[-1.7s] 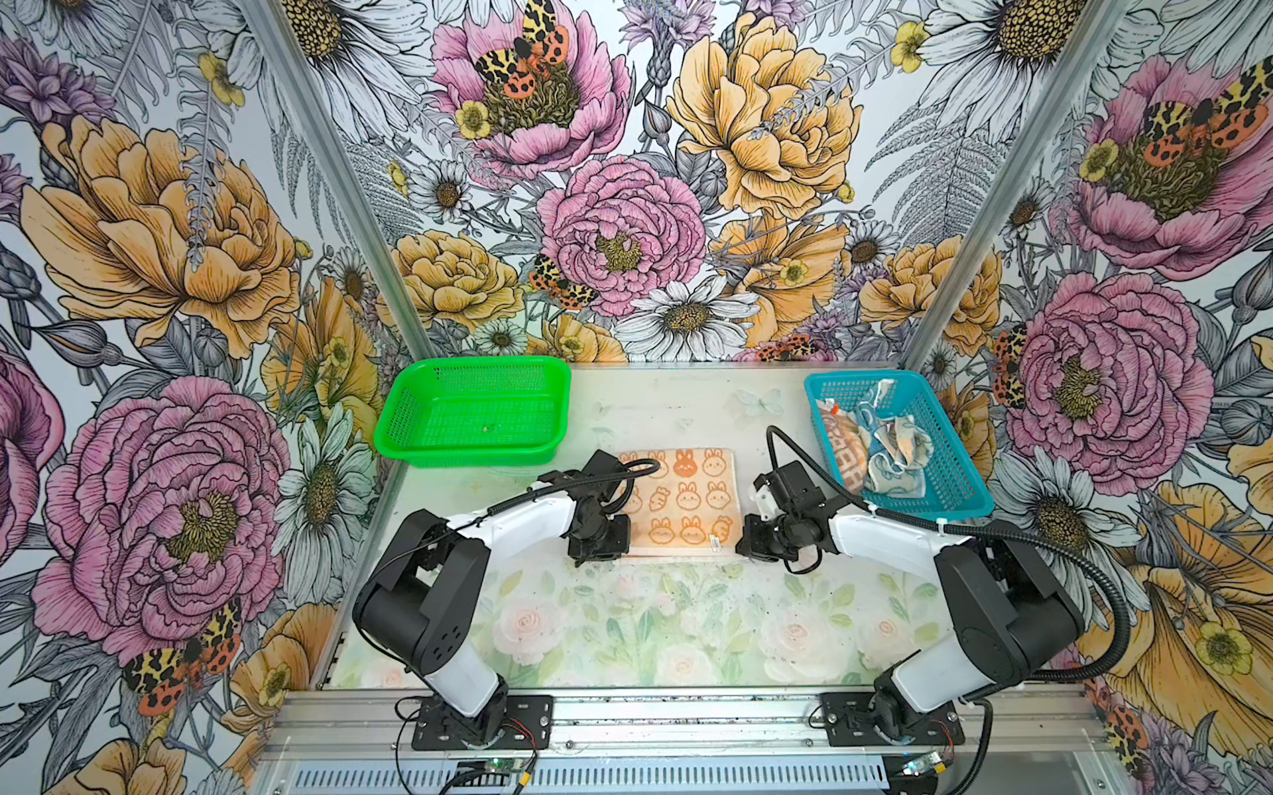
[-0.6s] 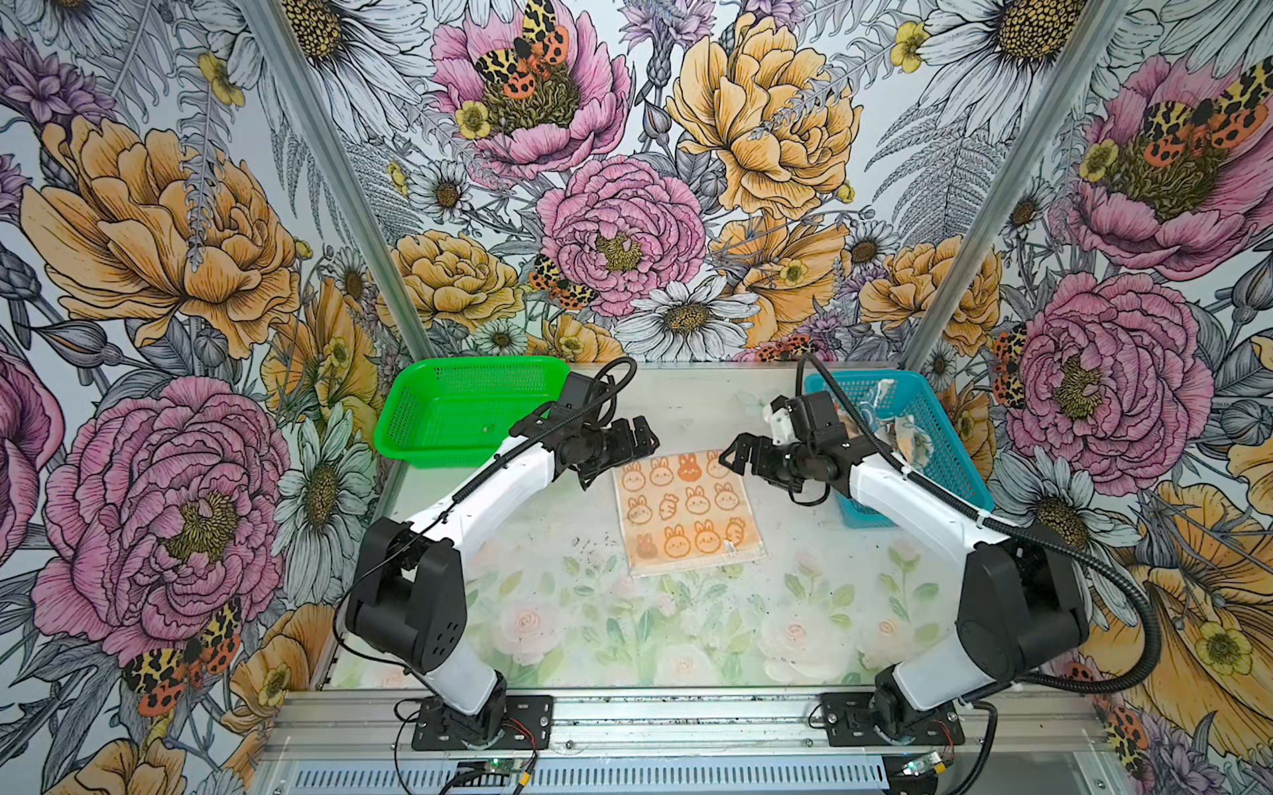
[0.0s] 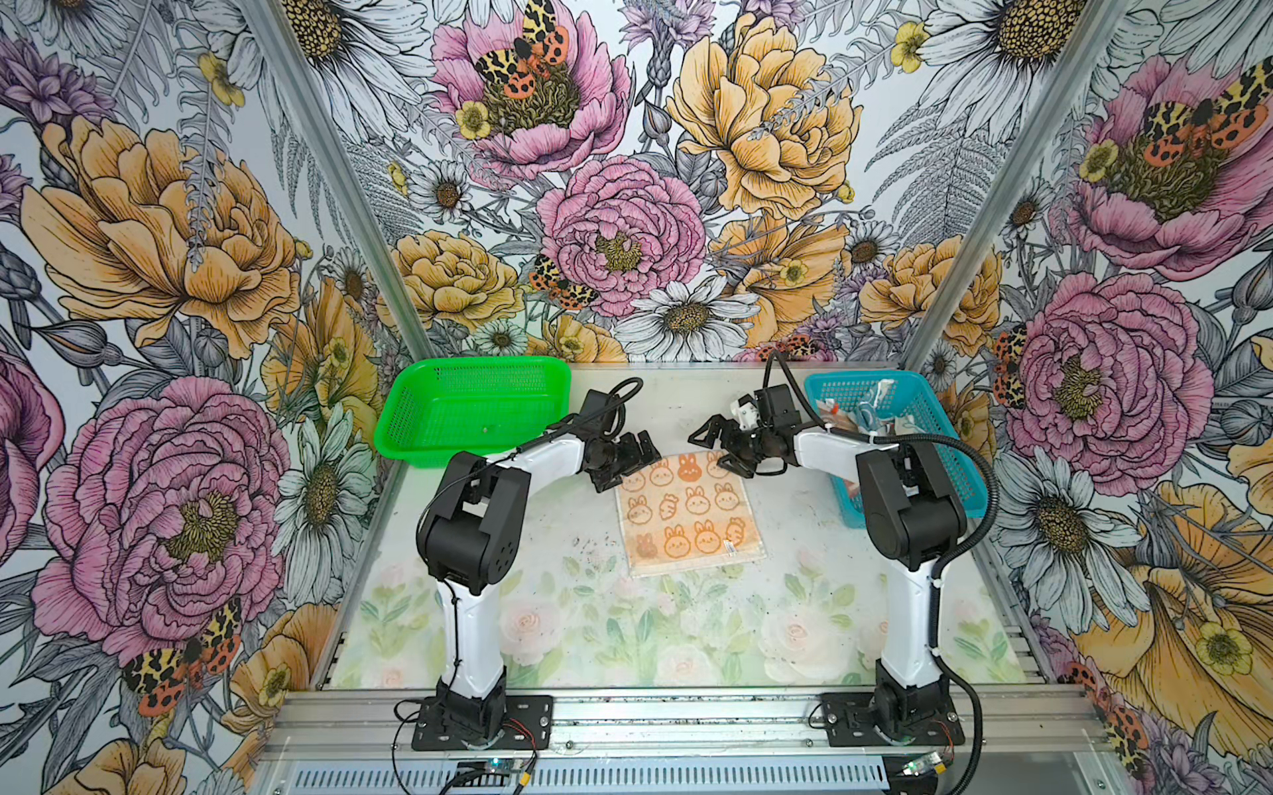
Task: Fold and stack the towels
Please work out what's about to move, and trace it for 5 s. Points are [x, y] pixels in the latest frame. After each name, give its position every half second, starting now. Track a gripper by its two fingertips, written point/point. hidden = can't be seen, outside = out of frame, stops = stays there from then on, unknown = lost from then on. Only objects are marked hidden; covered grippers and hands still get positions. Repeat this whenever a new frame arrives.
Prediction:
left gripper: [603, 487]/[658, 459] [605, 475]/[662, 454] [607, 466]/[665, 451] [610, 476]/[668, 461] [611, 482]/[667, 469] [603, 480]/[652, 469] [595, 478]/[638, 469] [593, 476]/[629, 468] [596, 473]/[627, 467] [611, 470]/[623, 465] [616, 459]/[625, 456]
right gripper: [688, 439]/[740, 473] [704, 438]/[750, 459] [719, 439]/[758, 448] [722, 449]/[761, 452] [724, 457]/[763, 455] [723, 457]/[759, 454] [722, 457]/[756, 454] [722, 457]/[754, 453] [722, 457]/[754, 453] [725, 457]/[738, 457] [732, 456]/[741, 457]

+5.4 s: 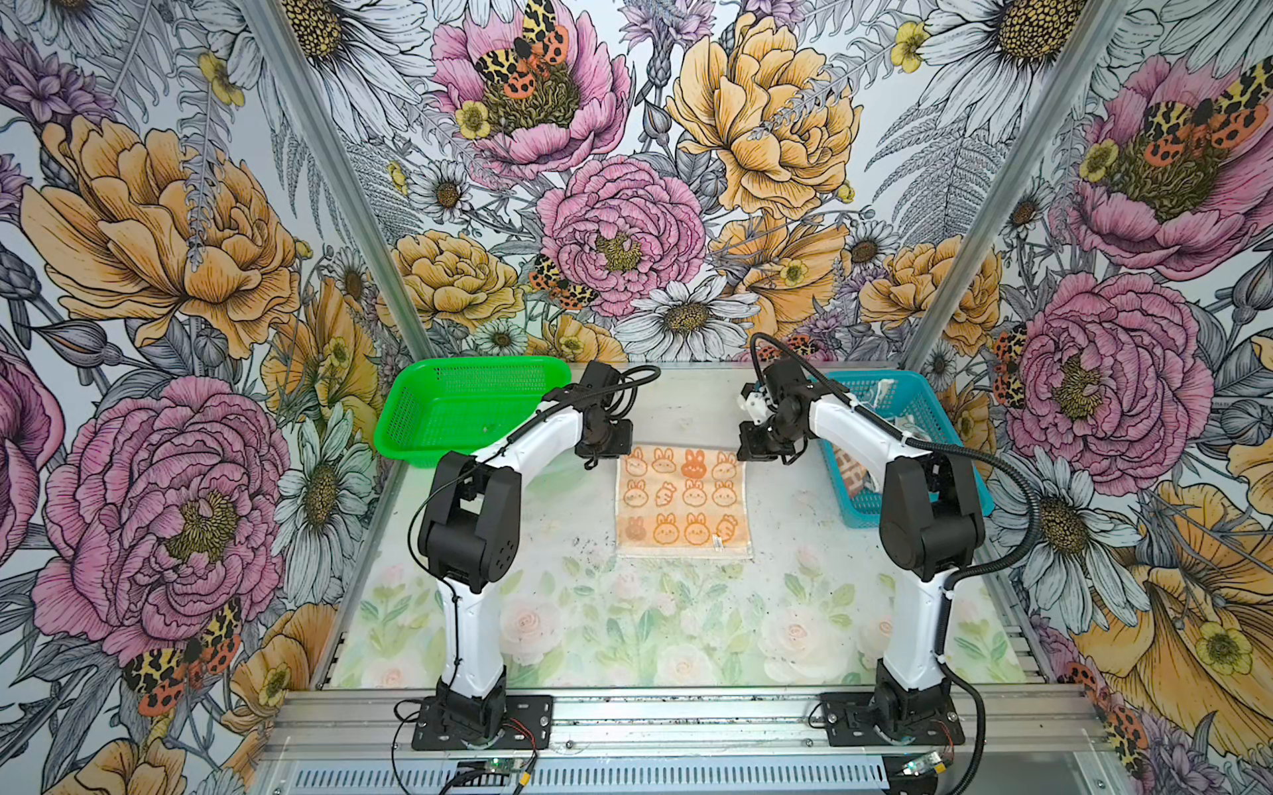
orange rabbit towel: [682, 501] [682, 515] [682, 524] stops
left gripper: [619, 451]/[627, 449] [616, 486]/[624, 484] [615, 515]/[623, 513] [614, 532]/[625, 530] [607, 527]/[654, 519] [619, 549]/[664, 533] [611, 548]/[659, 531] [598, 537]/[647, 524] [594, 534]/[645, 525] [602, 535]/[647, 531] [621, 531]/[638, 528]
right gripper: [738, 455]/[746, 457] [742, 487]/[750, 489] [745, 513]/[752, 515] [745, 528]/[756, 530] [728, 518]/[771, 525] [698, 527]/[746, 539] [708, 528]/[754, 539] stops

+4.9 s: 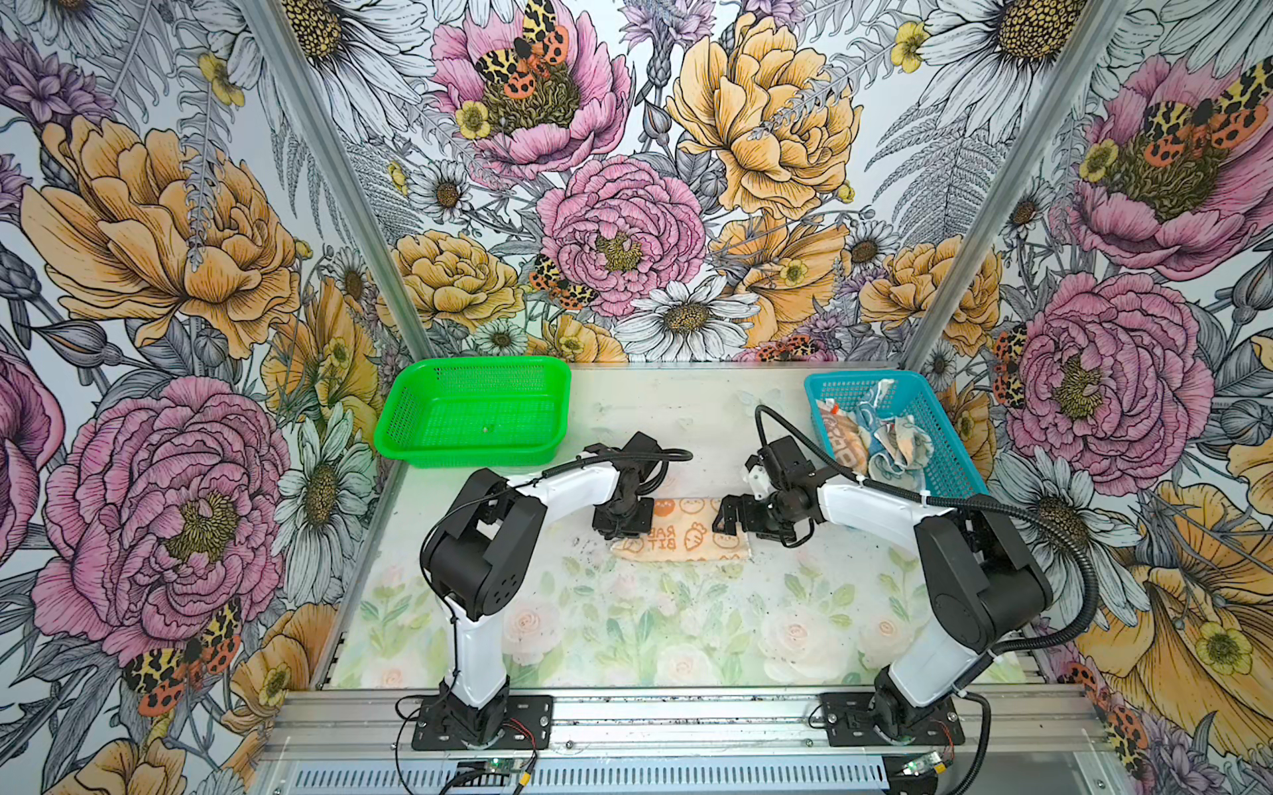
orange rabbit towel: [680, 529] [670, 527] [632, 476] [588, 423] [564, 402] [551, 398] [542, 403] [517, 416] [501, 423] stops
left gripper: [623, 535]/[640, 531] [617, 519]/[629, 519] [599, 461]/[609, 461] [572, 410]/[582, 410] [538, 396]/[548, 396] [518, 399]/[526, 399] [508, 412]/[516, 412] [496, 421]/[506, 421] [483, 424]/[498, 424] [482, 415]/[504, 415] [488, 398]/[519, 398]
right gripper: [712, 527]/[760, 535] [710, 523]/[758, 531] [693, 470]/[726, 482] [669, 430]/[697, 446] [640, 424]/[668, 440] [633, 420]/[659, 438] [620, 416]/[646, 434] [619, 420]/[645, 438] [620, 422]/[646, 439] [638, 416]/[662, 432] [668, 403]/[689, 421]

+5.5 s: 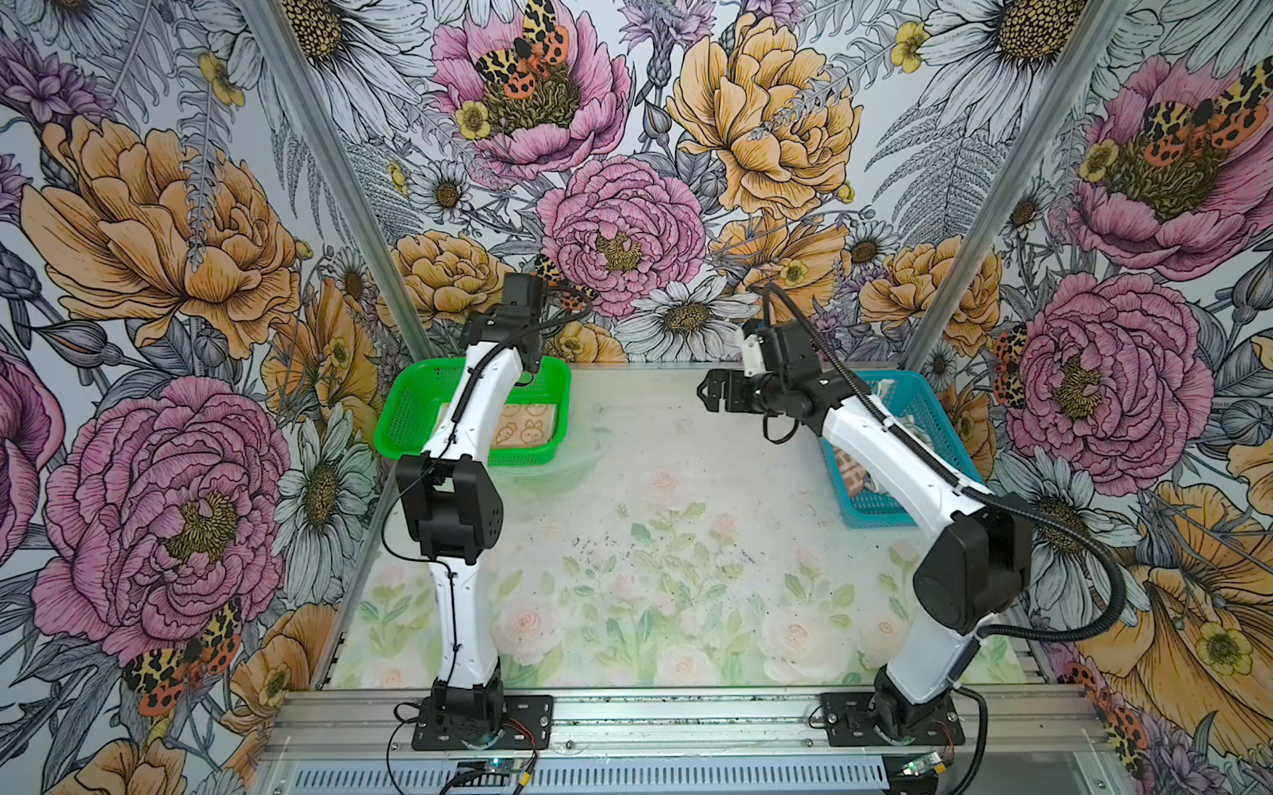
blue and cream rabbit towel: [891, 441] [891, 441] [891, 441] [891, 441] [872, 419] [767, 402] [717, 443] [704, 464] stops
left gripper: [495, 382]/[533, 382] [663, 405]/[693, 397] [720, 436]/[754, 424] [732, 448]/[770, 436] [724, 443]/[761, 429] [641, 433]/[677, 418] [598, 451]/[634, 437] [568, 469]/[605, 457] [548, 482]/[584, 470] stops
right gripper: [698, 390]/[716, 409] [841, 413]/[867, 439] [865, 448]/[901, 476] [873, 458]/[890, 470] [861, 394]/[870, 400] [776, 325]/[781, 333] [747, 376]/[768, 387] [701, 447]/[740, 456] [633, 491]/[677, 499] [625, 485]/[665, 503] [627, 493]/[656, 509]

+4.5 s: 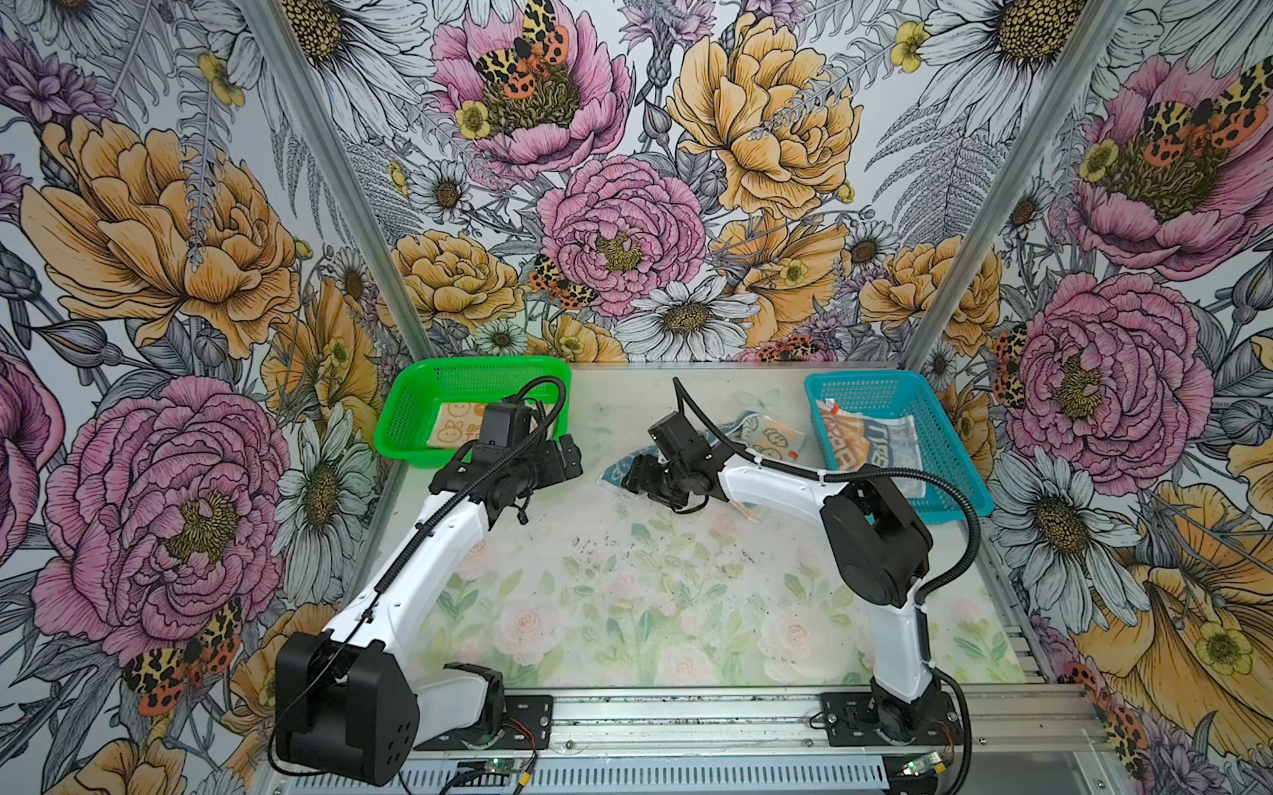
blue and cream rabbit towel: [704, 463] [704, 463] [704, 463] [707, 465] [710, 470] [708, 471] [708, 471] [707, 465] [693, 438] [671, 455] [665, 467]
left gripper: [547, 485]/[583, 473] [547, 485]/[583, 473] [549, 488]/[587, 476] [576, 499]/[613, 490] [601, 506]/[637, 503] [624, 510]/[637, 508] [630, 507]/[638, 507] [619, 447]/[626, 444] [605, 360]/[611, 356] [576, 366]/[582, 360] [580, 374]/[585, 370]
right gripper: [625, 485]/[664, 503] [627, 493]/[655, 508] [632, 496]/[641, 502] [675, 510]/[681, 516] [715, 523]/[721, 529] [720, 525]/[726, 531] [720, 525]/[726, 531] [720, 459]/[726, 465] [739, 377]/[745, 383] [762, 395]/[767, 403] [757, 399]/[761, 406]

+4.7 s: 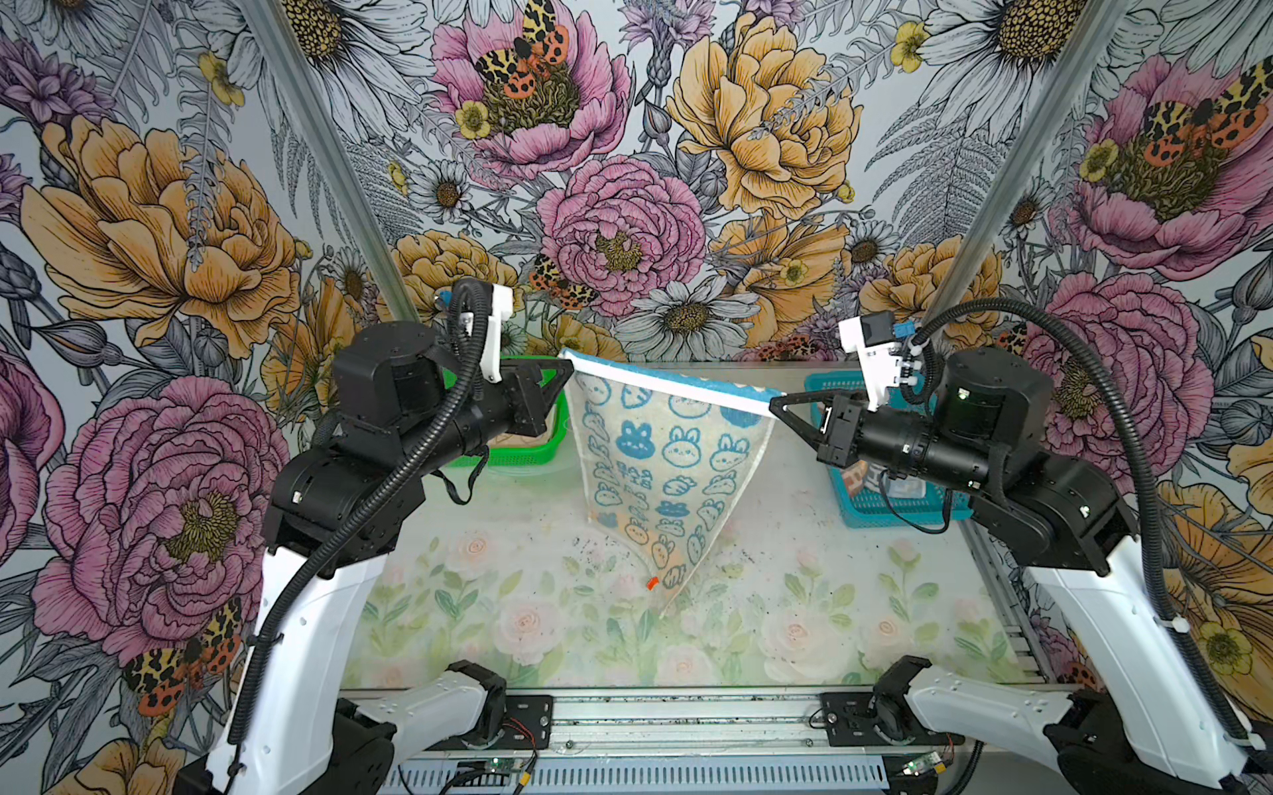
blue and cream rabbit towel: [664, 461] [665, 469] [666, 477] [664, 495] [664, 505] [664, 509] stops
left gripper: [567, 368]/[573, 362] [586, 378]/[592, 373] [605, 388]/[611, 385] [605, 453]/[613, 449] [599, 503]/[607, 501] [593, 541]/[601, 539] [594, 561]/[602, 558] [597, 561]/[605, 558] [596, 563]/[605, 560] [589, 575]/[607, 570] [559, 568]/[621, 558]
right gripper: [770, 401]/[774, 409] [750, 398]/[755, 404] [730, 394]/[736, 399] [724, 467]/[730, 471] [722, 515]/[730, 519] [724, 549]/[732, 553] [725, 565]/[733, 568] [726, 562]/[734, 566] [726, 561]/[734, 565] [723, 569]/[738, 574] [708, 562]/[758, 570]

